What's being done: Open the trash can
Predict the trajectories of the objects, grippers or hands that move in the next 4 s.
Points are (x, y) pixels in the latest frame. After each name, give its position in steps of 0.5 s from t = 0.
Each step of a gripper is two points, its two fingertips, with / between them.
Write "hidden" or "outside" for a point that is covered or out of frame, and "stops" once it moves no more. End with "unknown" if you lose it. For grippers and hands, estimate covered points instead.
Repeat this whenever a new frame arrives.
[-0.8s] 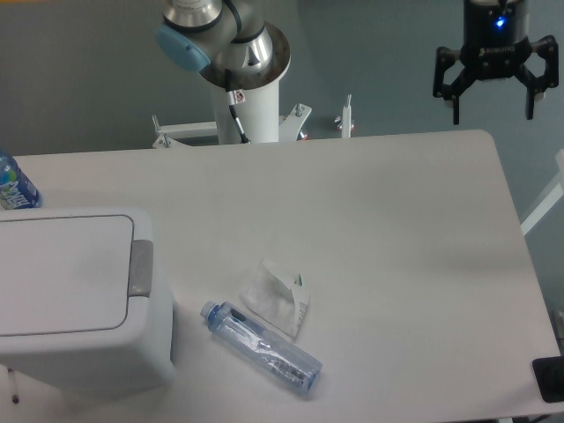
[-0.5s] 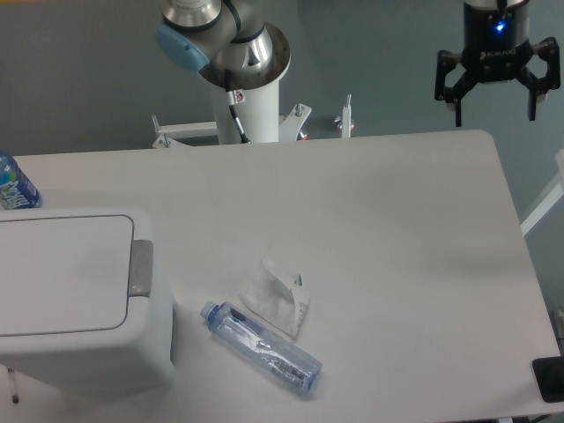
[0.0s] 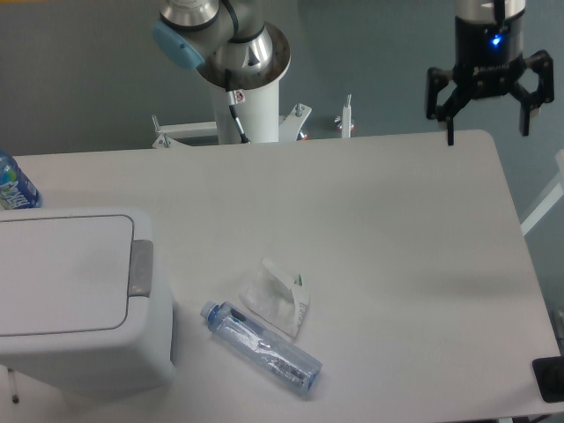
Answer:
gripper: (519, 130)/(451, 139) (479, 172)/(412, 183) (369, 249)/(302, 256) (272, 267)/(202, 266) (238, 271)/(169, 267) (217, 279)/(149, 274) (218, 283)/(150, 277) (216, 286)/(149, 280) (282, 258)/(209, 255)

